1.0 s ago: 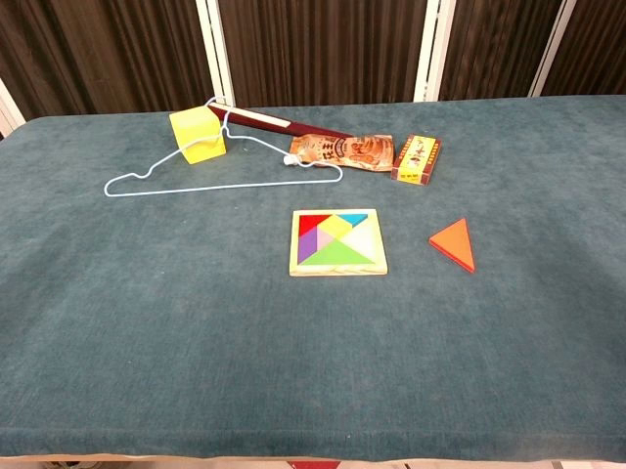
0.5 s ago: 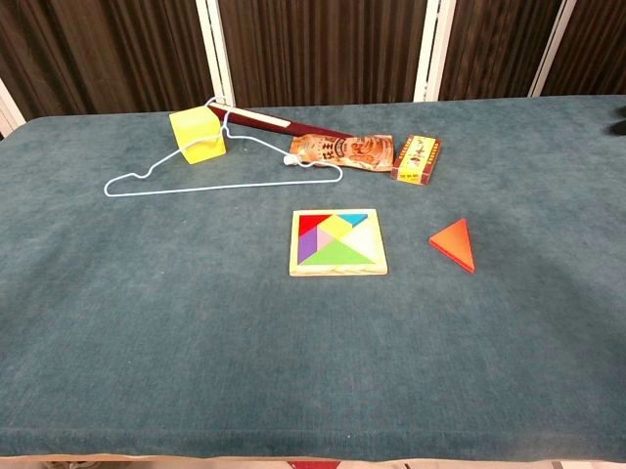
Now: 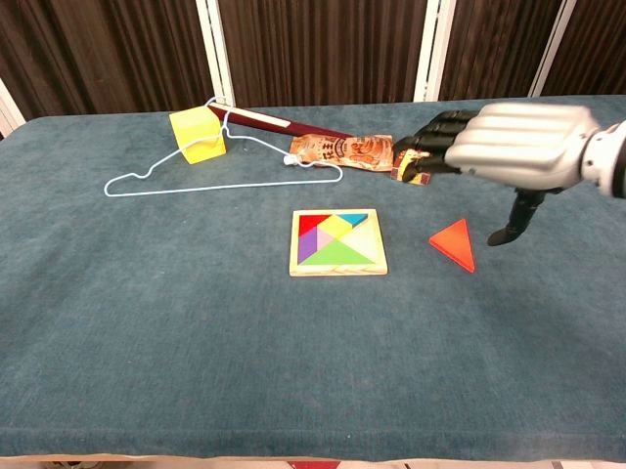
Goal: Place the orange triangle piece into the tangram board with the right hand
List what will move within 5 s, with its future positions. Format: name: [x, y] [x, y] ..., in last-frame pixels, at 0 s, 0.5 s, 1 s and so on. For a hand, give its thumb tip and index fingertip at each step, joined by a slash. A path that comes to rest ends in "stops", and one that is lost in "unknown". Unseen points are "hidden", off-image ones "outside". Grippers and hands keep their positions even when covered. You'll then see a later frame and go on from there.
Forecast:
orange triangle piece: [455, 243] [455, 243] [455, 243] [455, 243] [454, 243] [443, 235] [397, 202] [369, 213] [357, 223] [358, 230] [359, 234]
right robot hand: [490, 242]/[405, 179] [479, 250]/[420, 212] [468, 251]/[419, 225] [475, 253]/[427, 226] [479, 257]/[435, 230] [461, 243]/[426, 222] [415, 211]/[380, 188] [385, 220]/[351, 198] [374, 231]/[339, 208] [375, 238]/[338, 214] [374, 240]/[331, 214]

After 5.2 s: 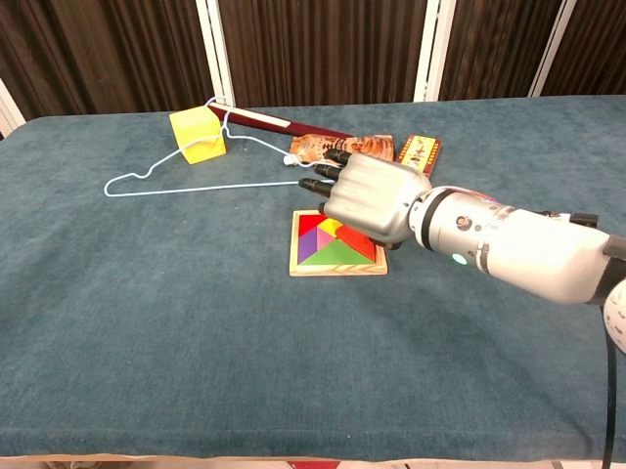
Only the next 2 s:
right robot hand: [373, 240]/[326, 213] [375, 218]/[337, 193] [376, 216]/[359, 205] [371, 226]/[354, 215] [373, 230]/[357, 220]

